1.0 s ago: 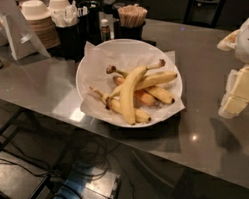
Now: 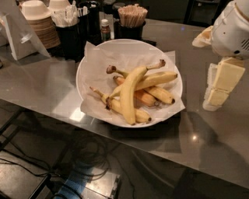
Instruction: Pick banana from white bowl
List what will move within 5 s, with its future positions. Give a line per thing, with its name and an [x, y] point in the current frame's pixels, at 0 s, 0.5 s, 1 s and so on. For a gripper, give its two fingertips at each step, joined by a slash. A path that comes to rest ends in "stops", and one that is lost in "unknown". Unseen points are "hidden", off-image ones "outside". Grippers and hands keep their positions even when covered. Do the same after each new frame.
long curved yellow banana: [131, 89] [131, 89] [131, 89] [131, 89] [131, 89] [131, 89] [129, 91] [127, 96] [126, 97] [119, 90] [104, 77]
robot gripper: [194, 44]/[209, 108] [166, 47]/[186, 103] [146, 51]/[167, 96] [142, 52]/[163, 98] [135, 57]/[157, 106] [135, 59]/[154, 103] [134, 67]/[146, 95] [137, 74]/[143, 90] [137, 76]/[142, 89] [132, 62]/[138, 78] [121, 37]/[130, 59]

